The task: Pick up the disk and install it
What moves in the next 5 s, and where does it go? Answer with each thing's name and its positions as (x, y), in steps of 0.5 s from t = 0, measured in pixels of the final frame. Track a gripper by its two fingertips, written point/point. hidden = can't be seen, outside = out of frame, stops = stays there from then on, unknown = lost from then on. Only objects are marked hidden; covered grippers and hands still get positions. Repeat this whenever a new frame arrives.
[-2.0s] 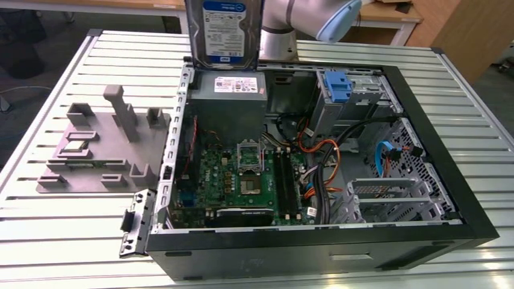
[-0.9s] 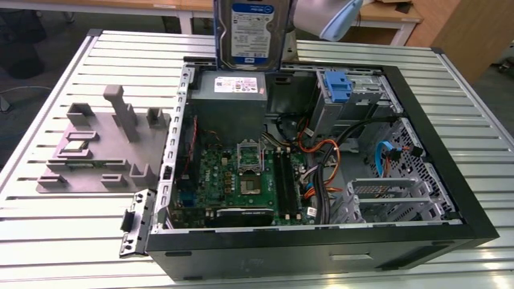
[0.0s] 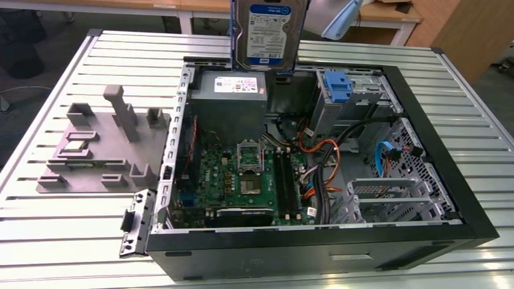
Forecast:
hard drive in blue caddy: (268, 26) (268, 26) (269, 27) (270, 30) (271, 34) (272, 39) (274, 43) (276, 49) (278, 55) (279, 59) (281, 64)
gripper: outside/(270, 0) outside/(271, 0) outside/(271, 2) outside/(271, 4) outside/(273, 8) (273, 3)/(274, 13) (275, 8)/(276, 18) (277, 13)/(279, 24) (279, 18)/(280, 29) (281, 23)/(282, 35) (282, 28)/(284, 40)

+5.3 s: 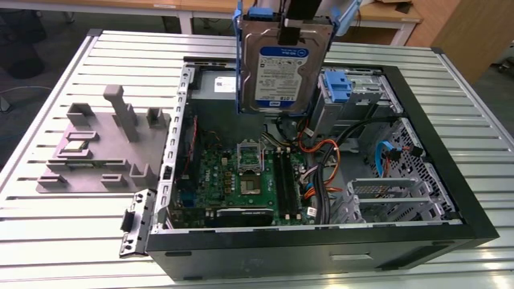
hard drive in blue caddy: (282, 67) (284, 73) (285, 79) (287, 86) (289, 92) (291, 98) (293, 104) (294, 109) (295, 112) (296, 114) (298, 115)
gripper: (283, 31)/(285, 43) (285, 36)/(287, 49) (287, 42)/(289, 56) (289, 49)/(291, 63) (291, 55)/(293, 70) (293, 60)/(295, 76) (295, 66)/(297, 83) (296, 72)/(299, 89) (297, 76)/(300, 93) stops

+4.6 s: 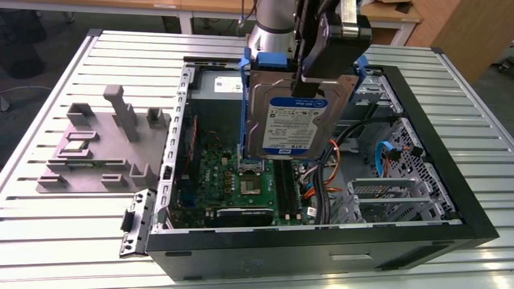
hard drive in blue caddy: (296, 115) (300, 115) (308, 115) (317, 115) (324, 116) (326, 116) (328, 116) (331, 116) (335, 116) stops
gripper: (298, 76)/(300, 93) (302, 76)/(305, 93) (312, 76)/(315, 94) (321, 77)/(324, 94) (329, 77)/(333, 94) (331, 77)/(336, 94) (332, 77)/(336, 94) (335, 77)/(339, 95) (339, 78)/(344, 95) (343, 78)/(348, 95) (344, 78)/(349, 95)

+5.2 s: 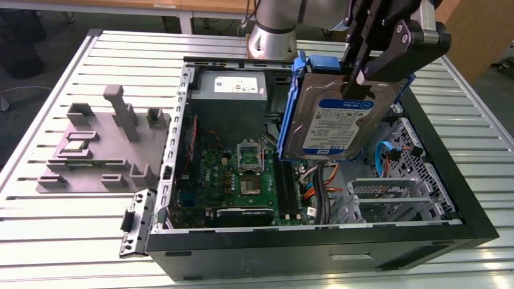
hard drive in blue caddy: (340, 116) (341, 116) (341, 117) (342, 120) (344, 124) (347, 130) (350, 136) (356, 140) (364, 142) (376, 142) (387, 143)
gripper: (344, 78)/(349, 95) (345, 78)/(350, 95) (345, 79)/(350, 96) (347, 82)/(352, 99) (348, 86)/(354, 104) (351, 91)/(357, 109) (354, 97)/(360, 117) (358, 102)/(364, 122) (369, 103)/(376, 123) (384, 104)/(392, 124) (398, 105)/(406, 125)

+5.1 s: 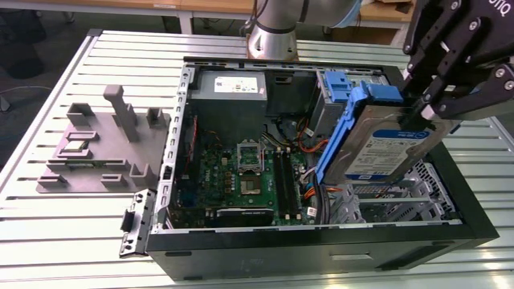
hard drive in blue caddy: (389, 143) (399, 144) (410, 146) (415, 147) (419, 149) (421, 150) (424, 151) (426, 153) stops
gripper: (400, 106)/(408, 125) (412, 108)/(422, 127) (423, 111)/(433, 130) (428, 113)/(439, 133) (430, 114)/(441, 133) (434, 116)/(445, 135) (439, 117)/(450, 136) (441, 119)/(452, 138) stops

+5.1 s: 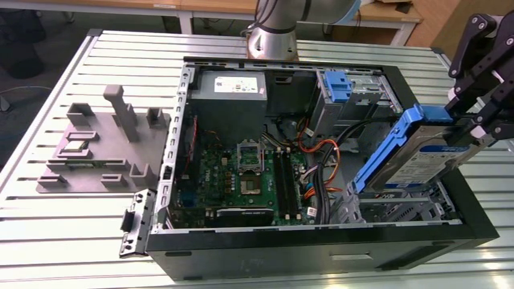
hard drive in blue caddy: (428, 155) (428, 156) (427, 157) (426, 158) (425, 158) (424, 159) (423, 161) (421, 162) (420, 164) (417, 167) (415, 169)
gripper: (441, 122)/(452, 141) (441, 123)/(451, 142) (440, 124)/(451, 142) (439, 125)/(449, 144) (438, 126)/(448, 145) (436, 129)/(446, 147) (433, 132)/(443, 150) (433, 132)/(443, 150) (432, 133)/(442, 151) (428, 138)/(437, 156) (424, 142)/(432, 160)

